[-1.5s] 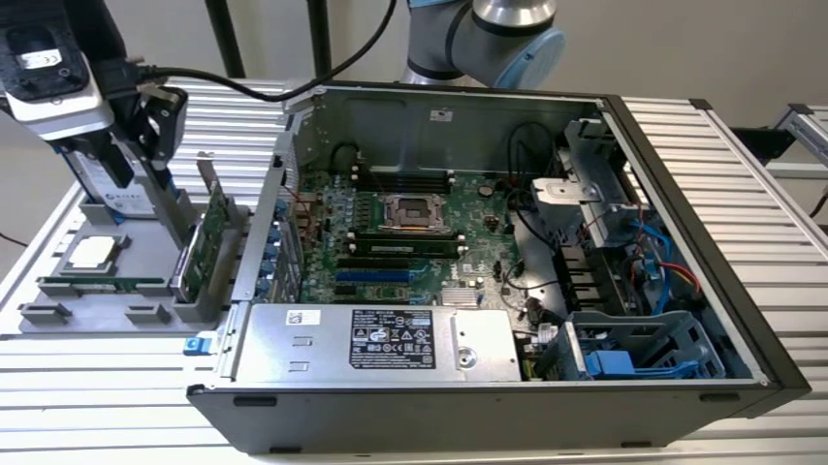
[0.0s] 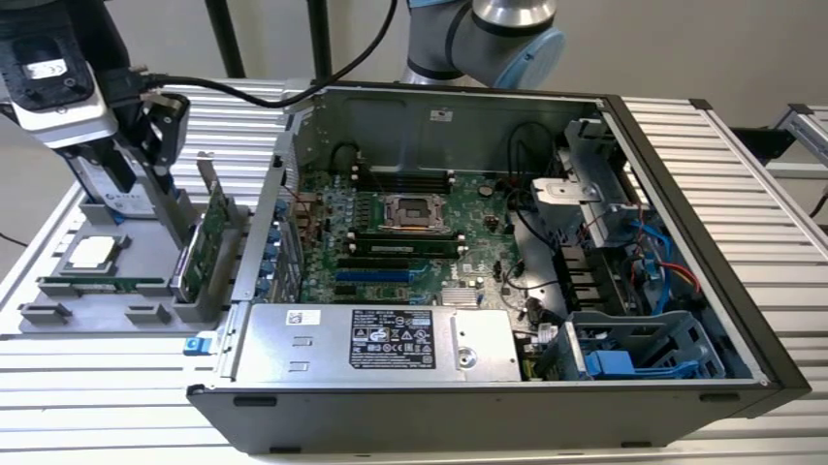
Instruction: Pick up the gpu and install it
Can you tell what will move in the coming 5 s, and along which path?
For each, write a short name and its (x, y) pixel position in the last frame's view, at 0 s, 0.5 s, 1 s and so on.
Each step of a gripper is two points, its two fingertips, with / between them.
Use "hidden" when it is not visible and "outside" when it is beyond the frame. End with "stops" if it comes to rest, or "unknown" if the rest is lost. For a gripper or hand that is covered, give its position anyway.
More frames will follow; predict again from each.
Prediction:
gripper: (186, 182)/(92, 178) (187, 184)/(93, 180) (187, 185)/(93, 181) (188, 186)/(94, 181) (188, 188)/(95, 183) (189, 190)/(96, 185) (190, 192)/(98, 188) (192, 196)/(100, 192) (193, 200)/(103, 195) (196, 202)/(106, 198) (198, 205)/(108, 201)

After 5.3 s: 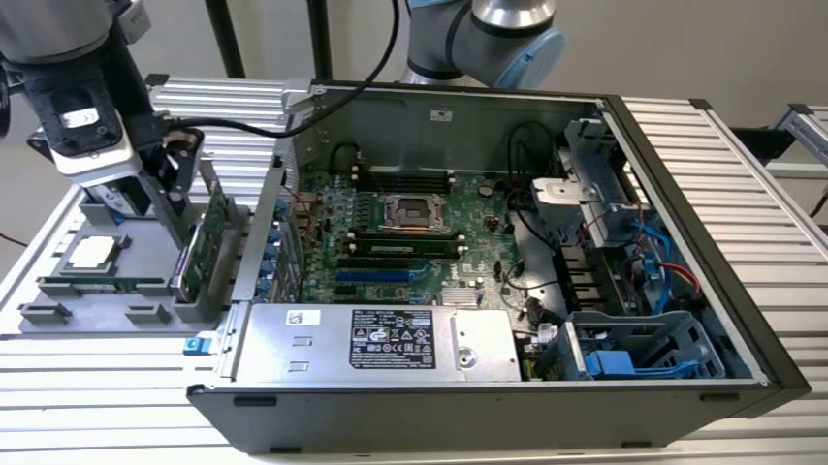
gripper: (199, 207)/(110, 203) (200, 210)/(112, 206) (201, 213)/(114, 209) (204, 216)/(117, 212) (207, 219)/(121, 215) (208, 221)/(123, 217) (210, 224)/(125, 220) (211, 226)/(127, 223) (212, 229)/(129, 225) (214, 232)/(130, 228) (215, 235)/(132, 231)

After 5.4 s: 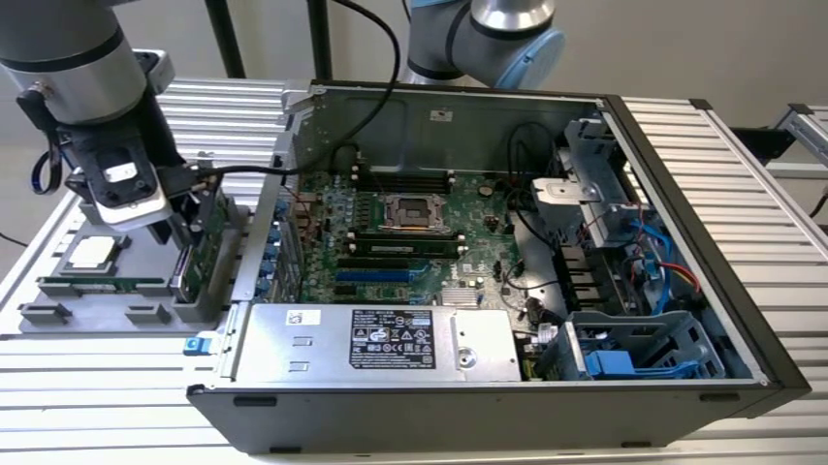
gripper: (216, 237)/(134, 233) (217, 240)/(136, 236) (218, 243)/(138, 240) (220, 247)/(140, 243) (221, 249)/(142, 246) (222, 252)/(143, 248) stops

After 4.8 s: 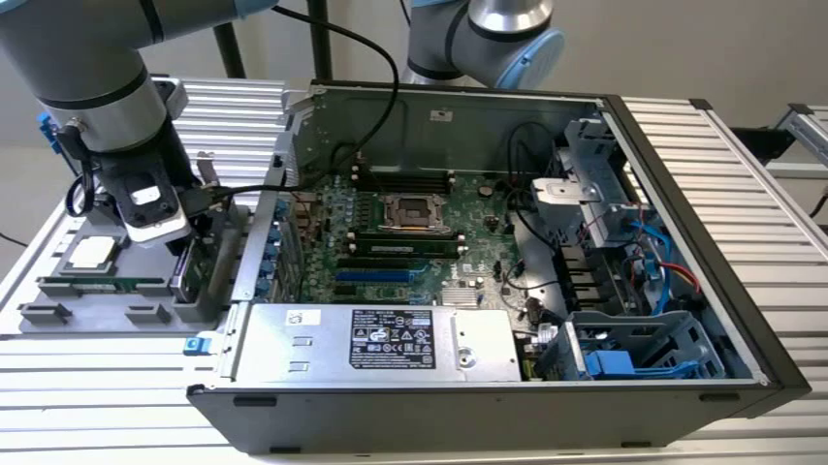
green graphics card: (199, 244) (200, 244) (201, 244) (201, 244) (199, 242) (198, 239) (196, 235) (194, 232) stops
gripper: (226, 249)/(149, 246) (191, 254)/(191, 254) (191, 254)/(191, 254) (191, 254)/(191, 254) (190, 252)/(190, 252) (189, 249)/(189, 249) (187, 245)/(187, 245) (185, 242)/(185, 242) stops

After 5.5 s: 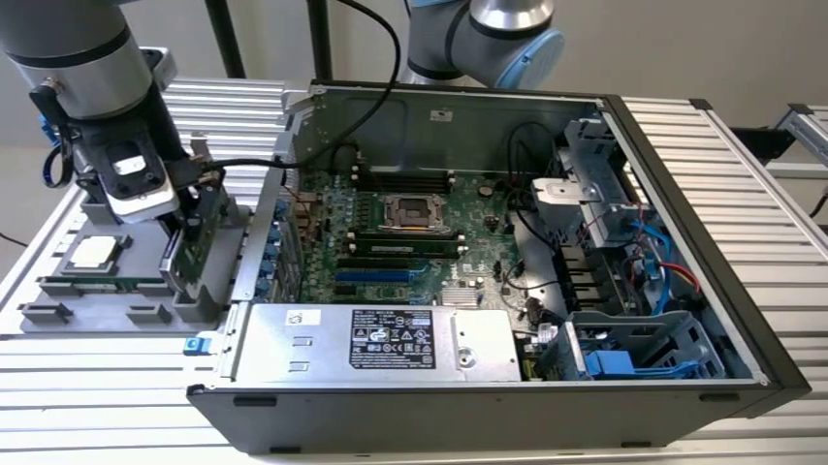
green graphics card: (192, 226) (191, 225) (190, 224) (190, 223) (189, 222) (188, 220) (187, 218) (187, 216) stops

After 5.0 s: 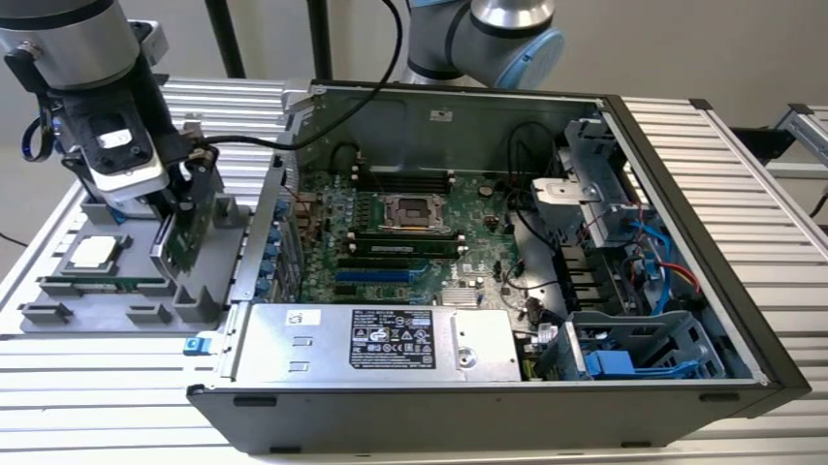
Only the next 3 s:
green graphics card: (184, 211) (183, 208) (181, 206) (179, 203) (178, 200) stops
gripper: (176, 222)/(176, 222) (174, 219)/(174, 219) (173, 217)/(173, 217) (172, 214)/(172, 214) (170, 211)/(170, 211) stops

